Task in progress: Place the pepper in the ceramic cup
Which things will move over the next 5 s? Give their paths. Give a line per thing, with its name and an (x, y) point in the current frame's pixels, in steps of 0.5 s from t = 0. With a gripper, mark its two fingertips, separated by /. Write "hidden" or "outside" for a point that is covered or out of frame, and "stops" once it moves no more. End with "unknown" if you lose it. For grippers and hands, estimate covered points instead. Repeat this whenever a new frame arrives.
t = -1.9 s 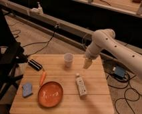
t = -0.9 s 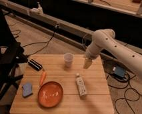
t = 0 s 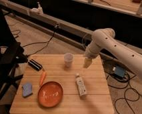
robot's right gripper: (84, 68)/(84, 57) (71, 66)/(67, 55) (60, 69)/(54, 59) (57, 70)/(50, 60) (53, 73)/(46, 64) (47, 76)/(39, 68) (44, 76)/(37, 68) (50, 76)/(42, 70) (49, 76)/(40, 70) (48, 78)/(41, 71) (45, 78)/(40, 74)

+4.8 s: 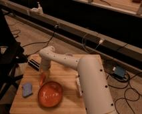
orange carrot-shaped pepper: (43, 78) (41, 78) (42, 75) (44, 69) (47, 63) (53, 59) (65, 56) (68, 56) (73, 55) (78, 53) (74, 54)
robot's right gripper: (47, 78)/(40, 72) (43, 77)/(42, 75) (44, 71)/(43, 71) (50, 61)/(49, 61) (51, 60)/(51, 59) (59, 55)/(58, 54) (71, 54)/(71, 54) (73, 55)/(73, 54) (81, 53)/(81, 53) (82, 54)/(82, 48) (78, 55)/(78, 50)

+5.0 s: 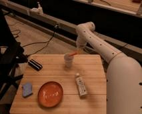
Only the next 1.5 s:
orange carrot-shaped pepper: (74, 54) (71, 56) (70, 57) (69, 58)
robot's right gripper: (78, 55)/(78, 50) (75, 59)/(74, 51) (74, 59)/(73, 50) (74, 56)/(72, 46)

